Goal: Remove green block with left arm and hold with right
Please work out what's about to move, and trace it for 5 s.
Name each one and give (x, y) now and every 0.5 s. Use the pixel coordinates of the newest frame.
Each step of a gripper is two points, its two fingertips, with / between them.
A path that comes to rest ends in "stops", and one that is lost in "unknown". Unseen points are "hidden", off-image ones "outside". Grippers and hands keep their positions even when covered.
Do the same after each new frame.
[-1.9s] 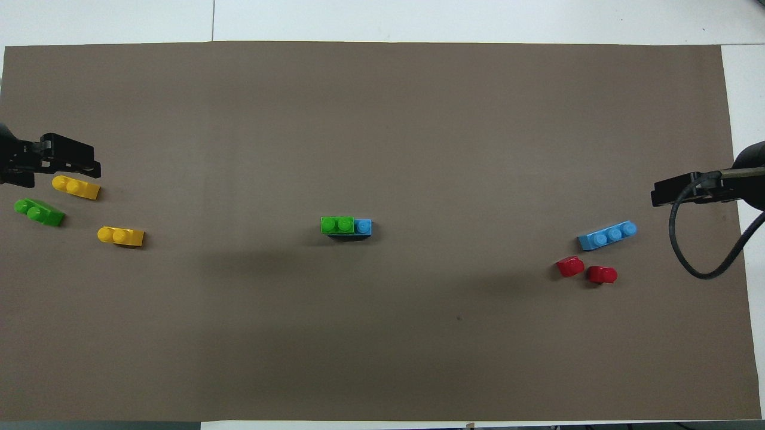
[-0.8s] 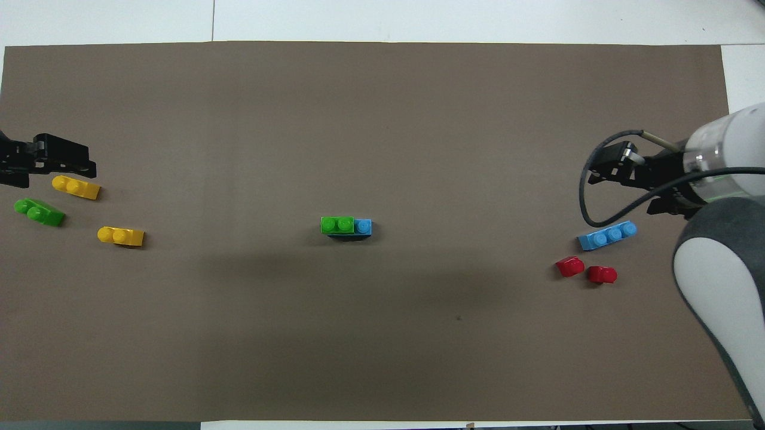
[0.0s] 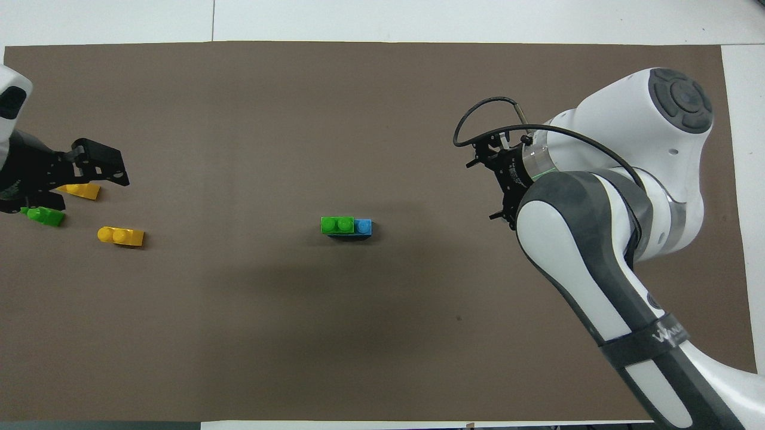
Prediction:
green block: (337, 226) (337, 226) (337, 226) (337, 226) (337, 226) (337, 226) (337, 226) (337, 226) (337, 226) (332, 221) (296, 207)
robot's left gripper: (120, 177)/(61, 200) (186, 186)/(140, 227) (211, 177)/(192, 233) (280, 201)/(278, 254) (320, 203)/(328, 251) (328, 204)/(337, 249) (330, 207)/(339, 250) (326, 205)/(335, 248) (327, 212)/(332, 238) (328, 215)/(331, 231) (287, 197)/(289, 215)
robot's right gripper: (493, 212)/(471, 166) (448, 212)/(437, 163) (408, 224)/(402, 179) (394, 236)/(386, 193) (377, 241)/(372, 199) (370, 244)/(367, 202) (364, 239)/(362, 213) (363, 234)/(362, 219) (363, 234)/(362, 219) (363, 231)/(362, 216) (366, 226)/(365, 211)

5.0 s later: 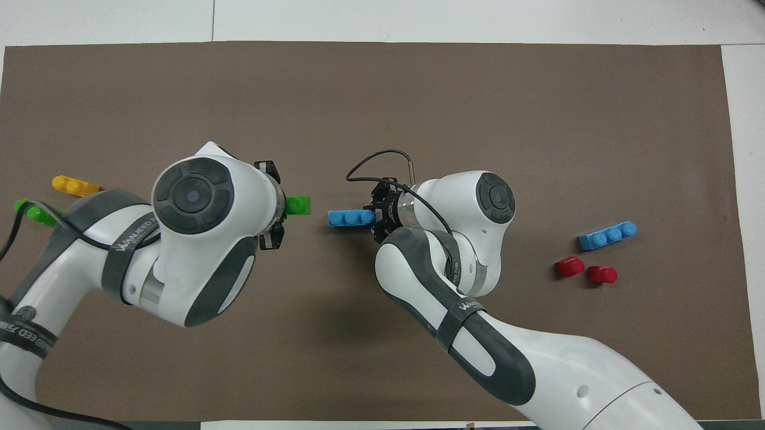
green block: (290, 205) (201, 190) (148, 191) (146, 173) stops
long blue block: (351, 219) (436, 181) (546, 184) (552, 196) stops
robot's left gripper: (280, 195)/(282, 213) (192, 175)/(188, 193) (145, 175)/(139, 191) (144, 158)/(137, 172) (148, 159)/(139, 172) (153, 149)/(129, 179) (123, 129)/(86, 160) (90, 152)/(32, 168) (75, 175)/(9, 183) stops
robot's right gripper: (368, 224)/(367, 209) (455, 184)/(452, 167) (564, 188)/(560, 172) (567, 200)/(563, 185) (570, 206)/(563, 180) (609, 193)/(591, 149) (666, 197)/(615, 170) (683, 186)/(618, 182) (703, 181)/(638, 177) (711, 180)/(646, 176) (713, 179)/(649, 178)

